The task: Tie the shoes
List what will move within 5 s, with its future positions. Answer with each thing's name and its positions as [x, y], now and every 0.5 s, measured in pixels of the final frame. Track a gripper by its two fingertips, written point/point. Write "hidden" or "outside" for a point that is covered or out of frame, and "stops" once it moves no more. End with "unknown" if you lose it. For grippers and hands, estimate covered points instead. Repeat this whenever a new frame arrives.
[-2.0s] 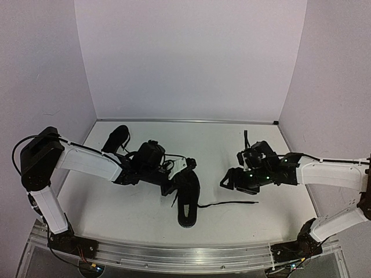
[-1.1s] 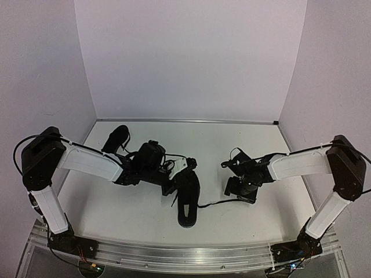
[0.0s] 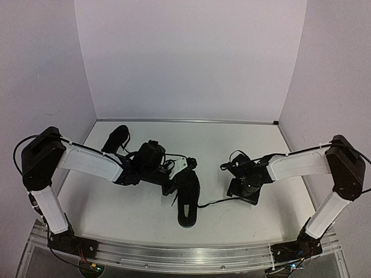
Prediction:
black shoelace: [203, 200] [201, 199] [197, 190] [185, 182] [174, 185] [173, 190] stops
left gripper: [183, 186]/[183, 188] [183, 186]/[183, 188] [183, 189]/[183, 191] [183, 191]/[183, 192] [183, 191]/[183, 193] [183, 191]/[183, 193] [183, 191]/[183, 193] [183, 191]/[183, 193] [154, 164]/[162, 169] [151, 176]/[159, 179] [152, 184]/[156, 185]
right gripper: [228, 195]/[239, 199] [229, 190]/[234, 192] [219, 163]/[221, 164] [183, 144]/[184, 146] [172, 146]/[180, 150] [185, 163]/[196, 168] [188, 180]/[195, 184] [190, 184]/[191, 186] stops

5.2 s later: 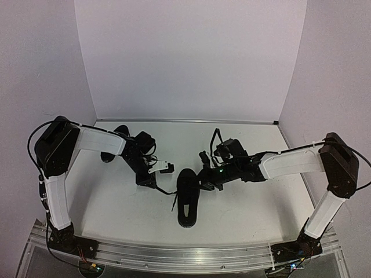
black shoelace: [174, 192] [174, 186] [175, 191] [174, 198] [179, 202] [187, 200] [191, 201] [193, 202] [191, 201] stops
left gripper: [154, 186]/[156, 187] [153, 166]/[154, 167] [155, 184]/[157, 185] [147, 206]/[149, 208] [168, 223]/[170, 224] [198, 218]/[200, 219] [203, 217]/[214, 219] [186, 196]/[193, 199] [160, 172]/[167, 174] [159, 170]/[163, 172] [166, 175]/[168, 179]
right gripper: [190, 184]/[191, 186] [191, 185]/[192, 187] [191, 185]/[192, 187] [191, 184]/[192, 186] [190, 183]/[192, 186] [189, 182]/[190, 184] [188, 181]/[190, 184] [187, 180]/[188, 182] [176, 180]/[178, 183] [172, 180]/[179, 183] [181, 180]/[188, 184]

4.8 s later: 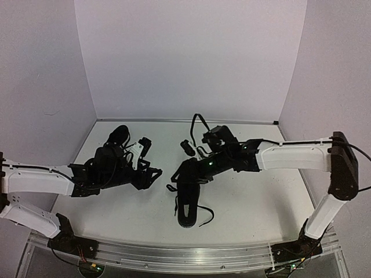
left gripper: [159, 170]/[162, 172] [174, 181]/[175, 188] [175, 189]/[176, 193] [176, 195]/[176, 197] [176, 195]/[176, 197] [176, 194]/[176, 196] [174, 193]/[174, 195] [170, 191]/[170, 193] [167, 188]/[167, 190] [172, 188]/[174, 192] [178, 194]/[181, 199]
right gripper: [171, 180]/[180, 182] [192, 180]/[198, 185] [192, 182]/[198, 188] [190, 183]/[197, 189] [189, 184]/[195, 190] [190, 186]/[194, 190] [195, 185]/[197, 188] [197, 185]/[199, 187] [198, 187]/[200, 189] stops

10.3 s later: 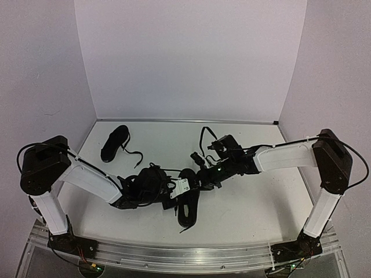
left gripper: [184, 198]/[185, 200] [183, 198]/[184, 200] [183, 198]/[184, 200] [183, 198]/[184, 200] [183, 199]/[184, 200] [183, 199]/[184, 200] [183, 199]/[184, 200] [183, 199]/[184, 201] [182, 199]/[183, 201] [175, 195]/[177, 197] [178, 190]/[179, 193]
right gripper: [192, 188]/[194, 190] [191, 188]/[194, 191] [195, 182]/[198, 186] [199, 190]/[201, 193] [195, 186]/[198, 189] [194, 188]/[198, 193] stops

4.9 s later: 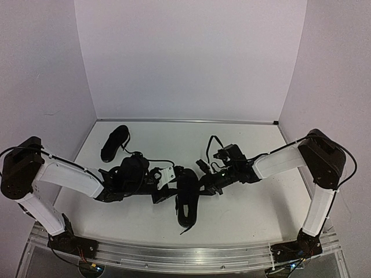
left gripper: [177, 189]/[178, 192] [183, 191]/[184, 195] [186, 192]/[188, 196] [186, 194]/[187, 196] [180, 198]/[181, 200] [180, 198]/[181, 200] [180, 198]/[181, 200] [180, 198]/[181, 200] [180, 198]/[181, 200] [177, 188]/[181, 192] [178, 173]/[178, 178]

